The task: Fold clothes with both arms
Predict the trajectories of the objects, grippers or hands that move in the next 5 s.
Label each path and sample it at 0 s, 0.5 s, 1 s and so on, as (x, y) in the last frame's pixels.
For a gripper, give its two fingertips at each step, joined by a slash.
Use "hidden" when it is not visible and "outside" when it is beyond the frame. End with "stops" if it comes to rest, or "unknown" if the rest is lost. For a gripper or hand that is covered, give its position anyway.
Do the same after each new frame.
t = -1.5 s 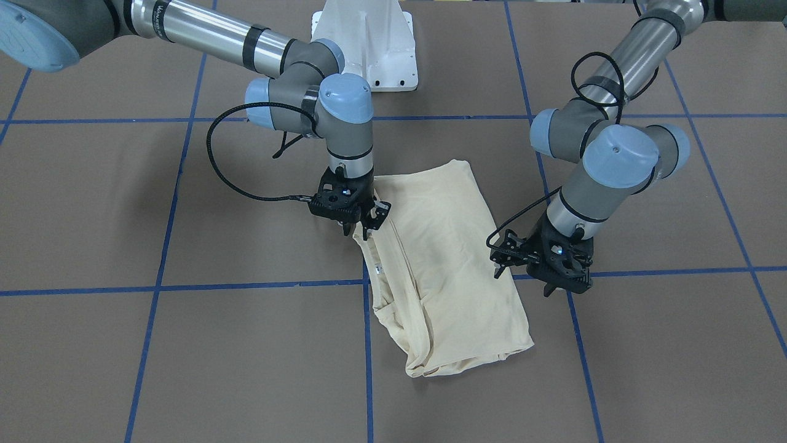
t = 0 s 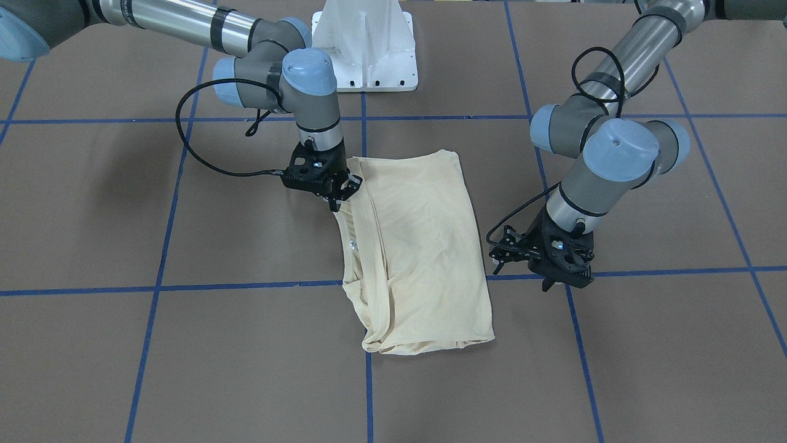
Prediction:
robot's right gripper: (332, 203)/(331, 203) (348, 221)/(321, 216) (383, 242)/(340, 233) (389, 242)/(346, 234) (382, 240)/(340, 237) (379, 242)/(337, 240) (381, 249)/(340, 248) (379, 250)/(338, 250) (373, 251)/(332, 251) (362, 253)/(321, 255) (332, 255)/(290, 258)

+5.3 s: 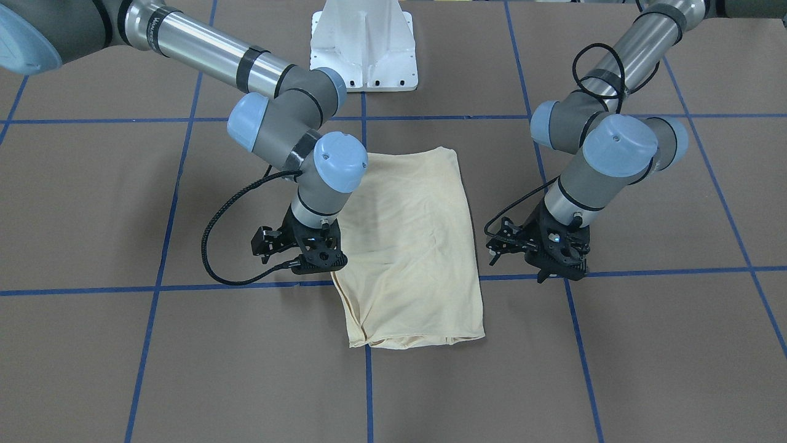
robot's left gripper: (537, 281)/(493, 264) (536, 281)/(492, 264) (532, 269)/(488, 253) (507, 207)/(467, 193) (475, 172)/(438, 163) (460, 167)/(438, 163) (457, 165)/(437, 161) (455, 166)/(436, 163) (443, 164)/(440, 163) stops
robot's right gripper: (310, 256)/(267, 259) (320, 255)/(274, 259) (353, 253)/(307, 253) (335, 203)/(292, 203) (345, 181)/(304, 180) (347, 178)/(307, 177) (347, 177)/(307, 176) (348, 177)/(308, 176) (349, 176)/(309, 175) (358, 168)/(321, 163) (359, 168)/(333, 156)

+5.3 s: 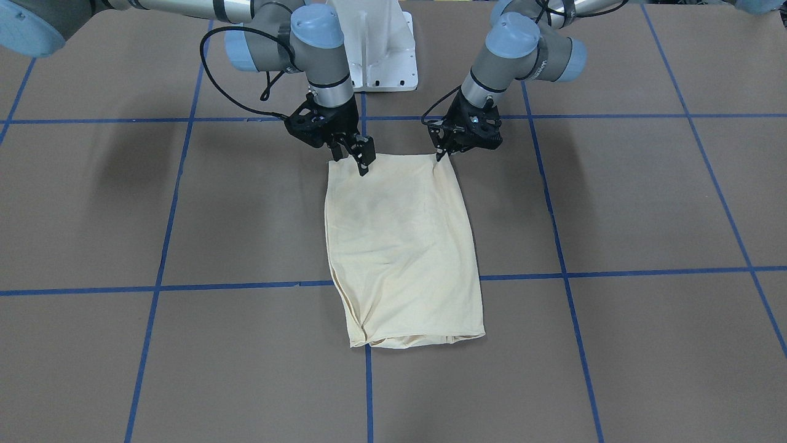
cream cloth garment: (405, 250) (405, 250) (405, 251) (402, 244) (392, 221) (386, 208) (379, 195) (377, 193) (378, 203) stops
robot's left gripper: (441, 162)/(439, 162) (441, 162)/(439, 162) (441, 162)/(438, 162) (439, 161)/(436, 160) (422, 126)/(419, 126) (415, 74)/(411, 73) (415, 122)/(412, 122) (429, 157)/(426, 156) (433, 196)/(429, 196) (456, 218)/(432, 216) (498, 229)/(453, 216)
robot's right gripper: (364, 176)/(340, 162) (366, 179)/(345, 164) (363, 175)/(353, 168) (361, 166)/(360, 165) (350, 121)/(349, 120) (336, 82)/(335, 81) (340, 128)/(339, 127) (349, 159)/(348, 158) (346, 200)/(345, 199) (349, 221)/(333, 212) (377, 209)/(340, 191)

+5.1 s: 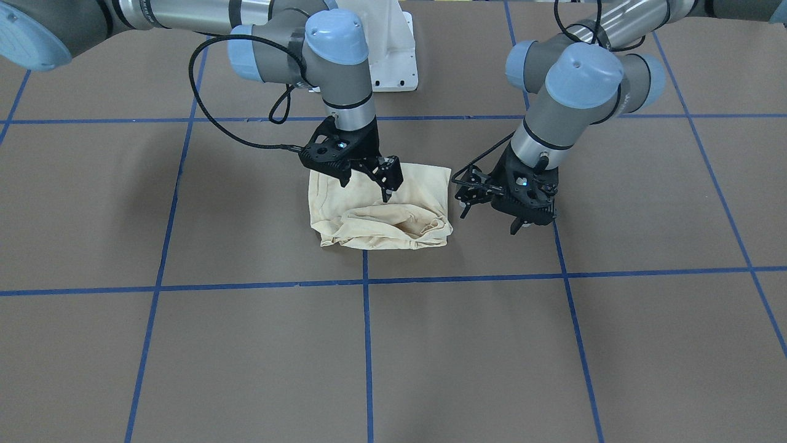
robot's left gripper: (508, 232)/(463, 217) (527, 233)/(482, 215) (528, 232)/(483, 214) (528, 232)/(482, 214) (528, 233)/(483, 215) (528, 234)/(483, 216) (528, 233)/(483, 216) (528, 233)/(482, 215) (527, 232)/(482, 215) (534, 234)/(489, 216) (606, 251)/(557, 231)
robot's right gripper: (384, 201)/(346, 186) (399, 195)/(357, 190) (397, 221)/(355, 219) (385, 265)/(339, 264) (390, 257)/(342, 255) (367, 216)/(323, 211) (360, 212)/(318, 208) (359, 233)/(315, 229) (367, 247)/(322, 245) (350, 253)/(302, 249) (237, 220)/(183, 220)

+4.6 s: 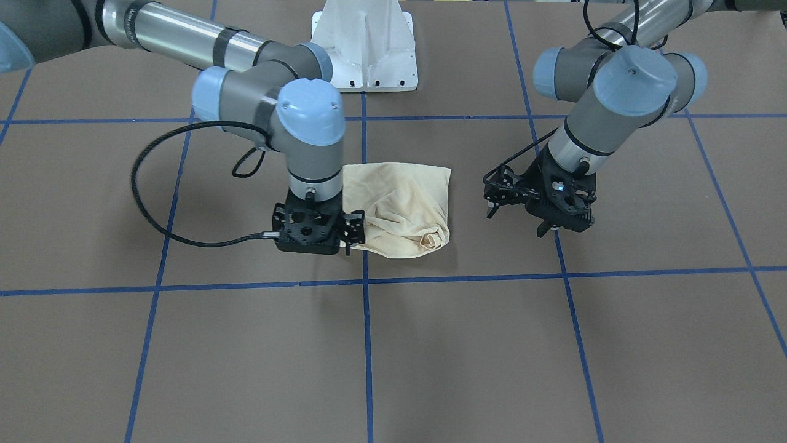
robot's left gripper: (541, 236)/(495, 218) (625, 254)/(575, 233) (661, 259)/(608, 236) (686, 250)/(633, 230) outside/(745, 211) outside outside outside outside outside outside
robot's right gripper: (337, 249)/(289, 245) (206, 214)/(150, 216) (26, 186)/outside outside outside outside outside outside outside stops

